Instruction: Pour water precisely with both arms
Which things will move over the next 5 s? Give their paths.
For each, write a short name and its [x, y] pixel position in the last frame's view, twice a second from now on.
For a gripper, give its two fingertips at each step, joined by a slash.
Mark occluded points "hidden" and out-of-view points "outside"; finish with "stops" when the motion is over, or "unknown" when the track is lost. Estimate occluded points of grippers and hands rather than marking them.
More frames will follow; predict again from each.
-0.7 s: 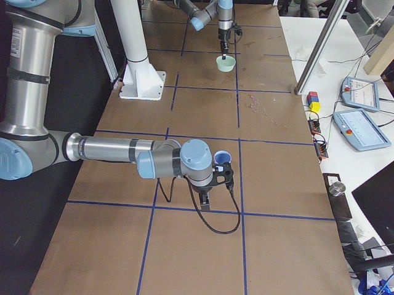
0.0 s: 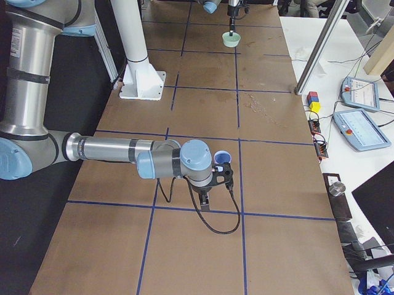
pale green bowl: [231, 39] [227, 32] [223, 27] [222, 30] [220, 33] stops
robot's left gripper: [232, 35]/[232, 36] [229, 23]/[229, 23] [225, 24]/[225, 24] [225, 26]/[225, 26] [223, 29]/[223, 29] [222, 31]/[221, 32] [224, 27]/[222, 30] [228, 18]/[225, 22] [229, 6]/[227, 10] outside outside

